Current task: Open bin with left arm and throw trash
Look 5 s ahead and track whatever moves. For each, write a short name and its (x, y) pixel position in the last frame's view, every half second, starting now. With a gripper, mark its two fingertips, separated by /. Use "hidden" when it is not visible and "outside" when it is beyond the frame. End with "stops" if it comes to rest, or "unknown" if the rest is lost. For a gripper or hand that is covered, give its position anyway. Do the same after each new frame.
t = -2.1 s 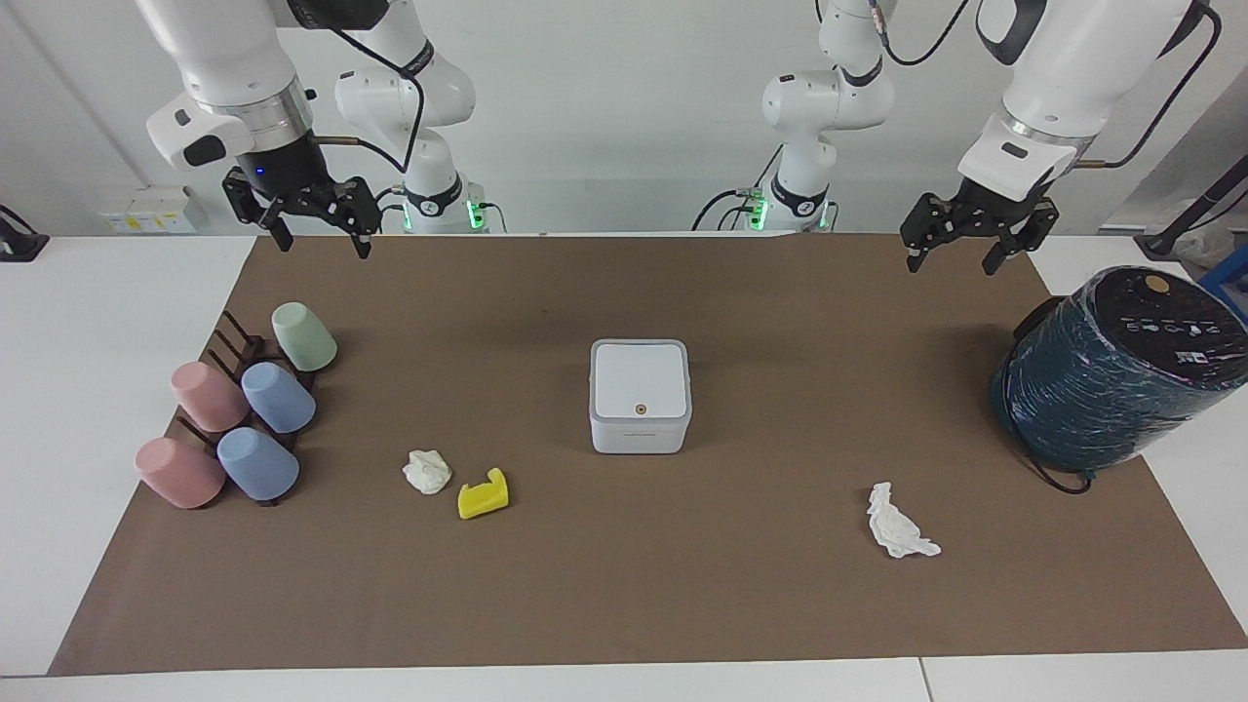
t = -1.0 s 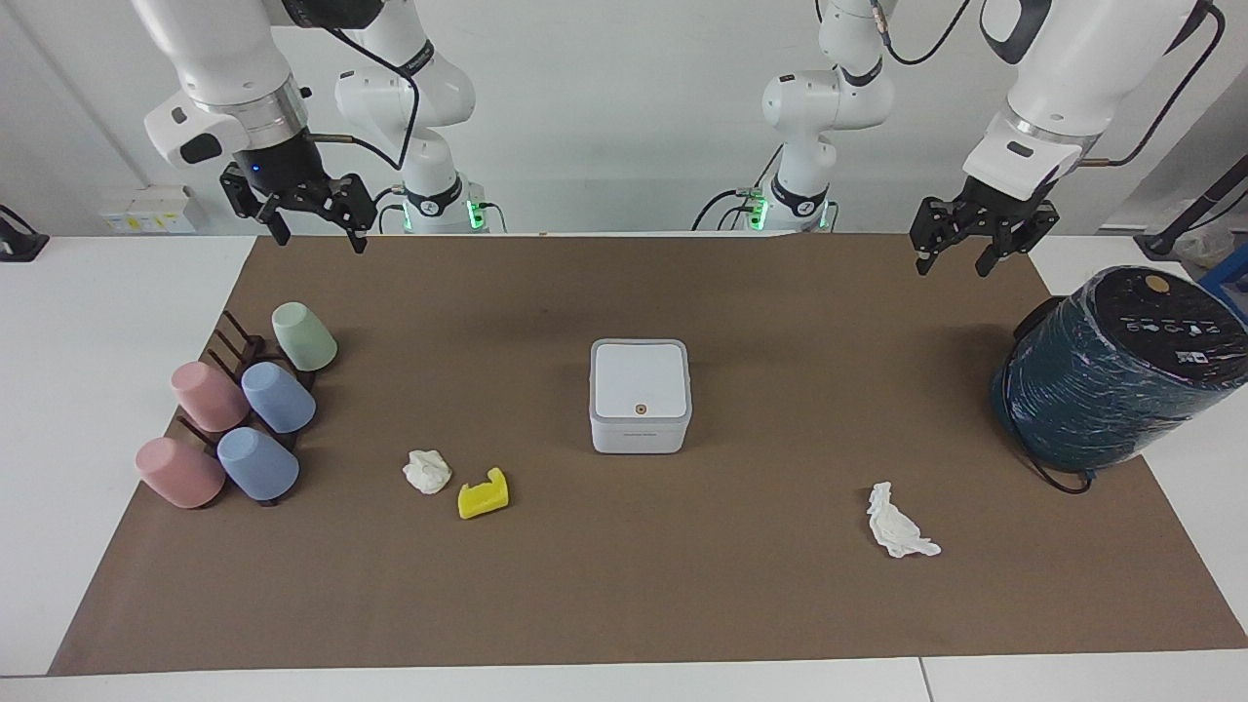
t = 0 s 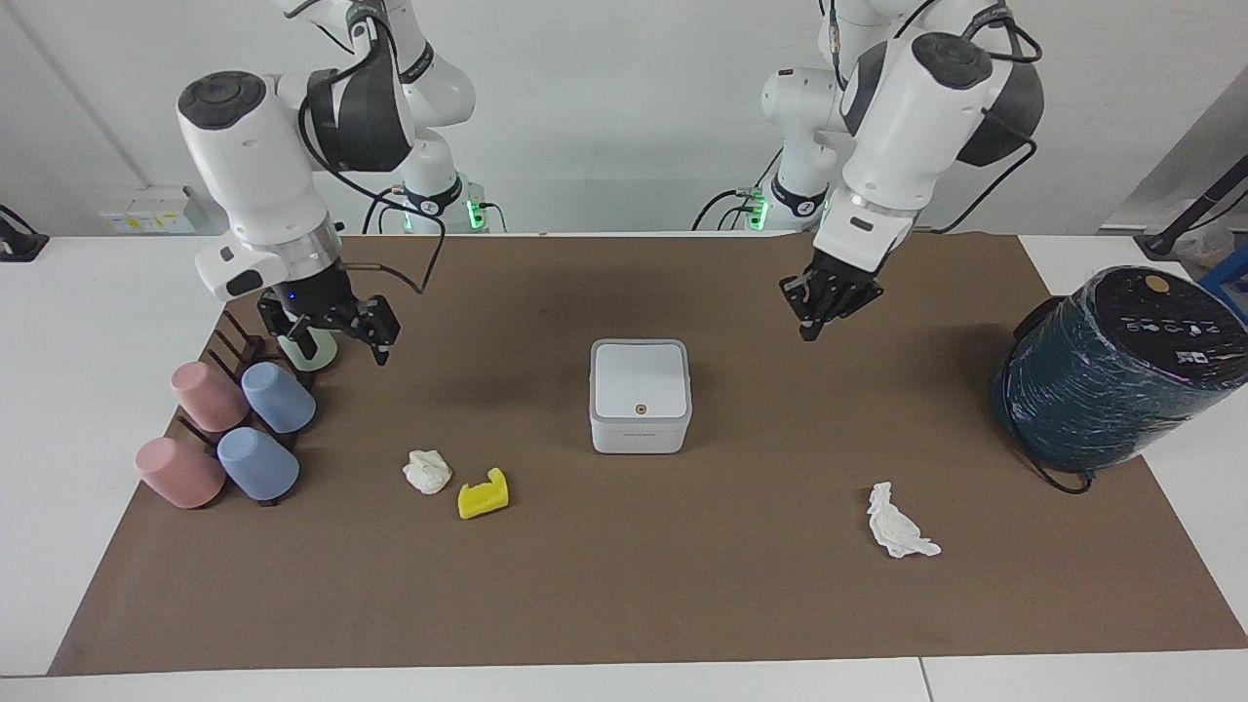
crumpled white paper ball: (427, 472) (427, 472) (427, 472) (427, 472) (430, 471) (421, 456) (424, 413) (536, 378) (614, 361) (630, 381) (632, 398)
robot's left gripper: (806, 338)/(807, 338) (719, 375)/(719, 375) (667, 375)/(668, 375) (636, 391)/(637, 391) (627, 405)/(627, 405) (674, 399)/(675, 399) (767, 420)/(795, 412) (837, 457)/(890, 447) (858, 493)/(912, 487) (865, 506)/(906, 502) (873, 506)/(880, 505)
robot's right gripper: (314, 357)/(381, 362) (334, 431)/(398, 431) (366, 469)/(426, 462) (392, 475)/(446, 465) (428, 474)/(432, 473) (418, 460)/(420, 459) (422, 412)/(424, 411) (538, 378)/(539, 378) (614, 362)/(616, 361) (615, 370)/(640, 365) (588, 373)/(645, 365)

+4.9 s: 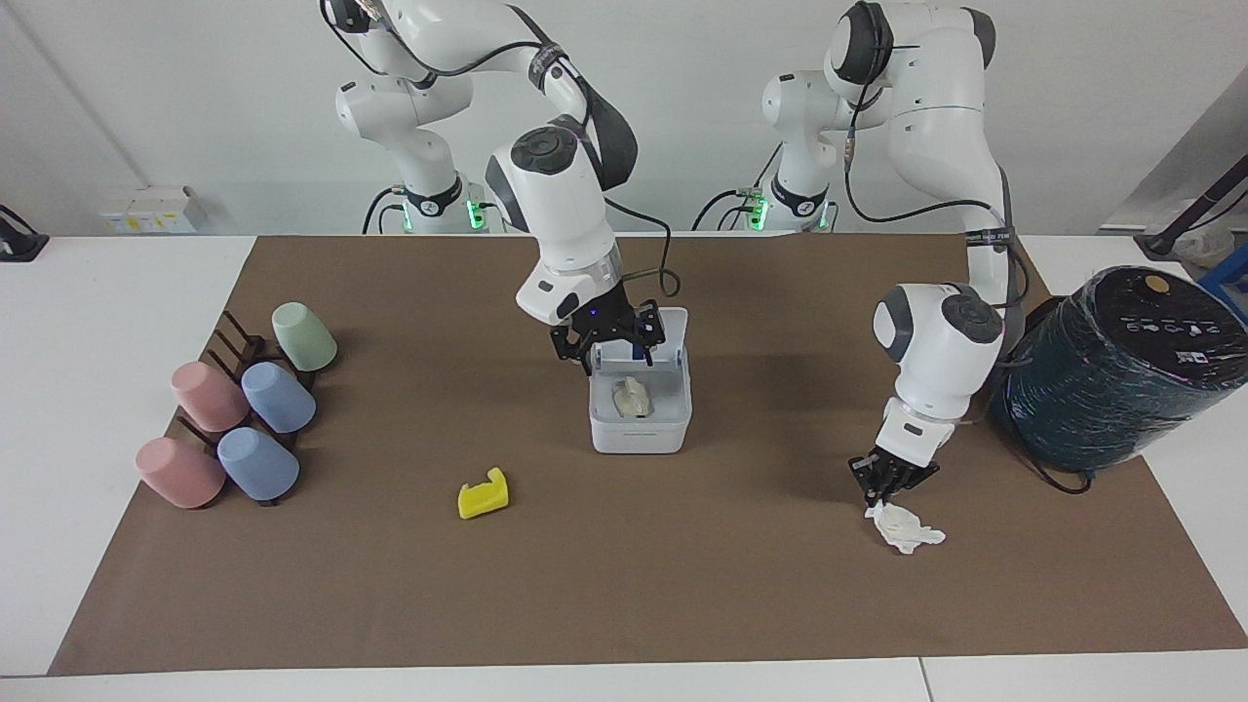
long crumpled white tissue: (903, 526) (894, 514) (818, 459) (693, 405) (634, 389) (626, 398) stops
yellow scrap: (484, 495) (484, 495) (484, 495) (484, 495) (485, 495) (486, 489) (506, 450) (573, 405) (615, 401) stops
robot's left gripper: (871, 506)/(882, 505) (876, 498)/(879, 498) (799, 428)/(802, 428) (652, 378)/(655, 377) (613, 351)/(617, 351) (620, 347)/(669, 341) (810, 339)/(872, 331) (955, 276)/(1022, 274) (942, 267)/(1010, 266) (934, 276)/(1001, 275) (936, 274)/(1003, 274)
robot's right gripper: (593, 372)/(647, 363) (520, 404)/(581, 402) (458, 466)/(519, 470) (450, 501)/(509, 507) (452, 502)/(503, 508) (479, 501)/(482, 502) (476, 462)/(477, 462) (569, 411)/(570, 411) (619, 385)/(626, 385) (596, 375)/(650, 378) (585, 370)/(645, 373)

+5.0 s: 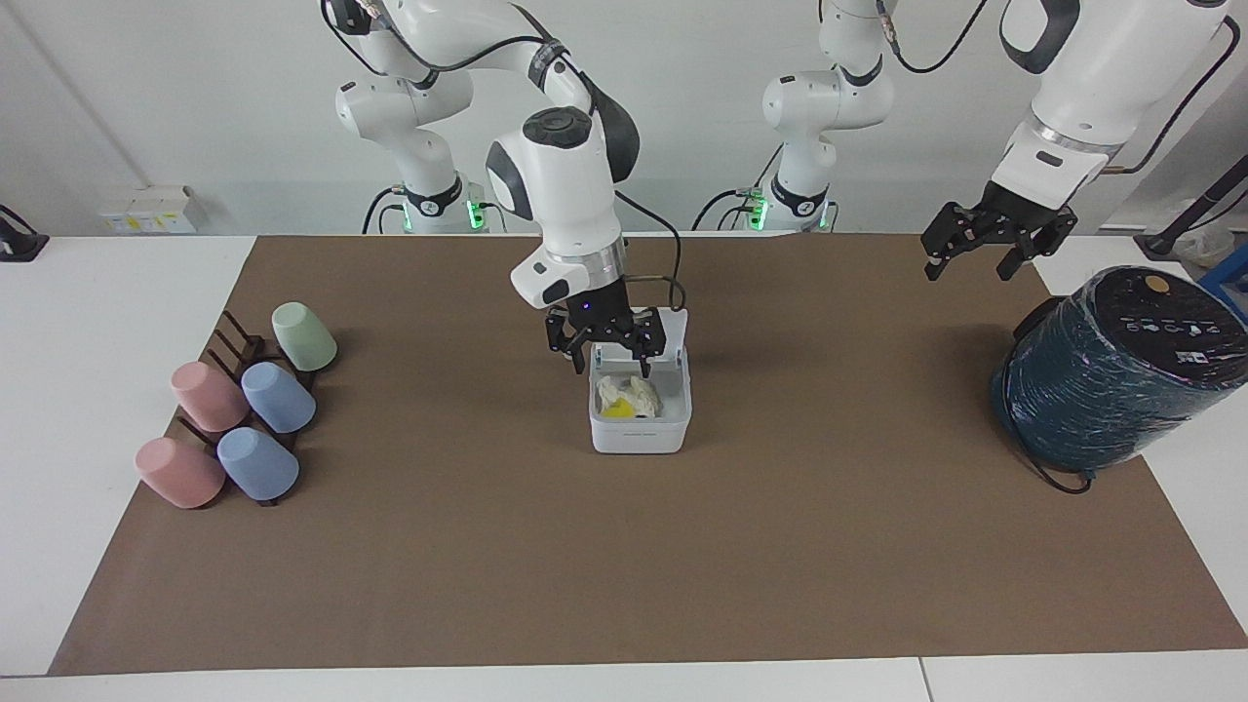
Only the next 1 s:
robot's right gripper: (583, 371)/(644, 374) (452, 333)/(519, 337) (326, 276)/(398, 280)

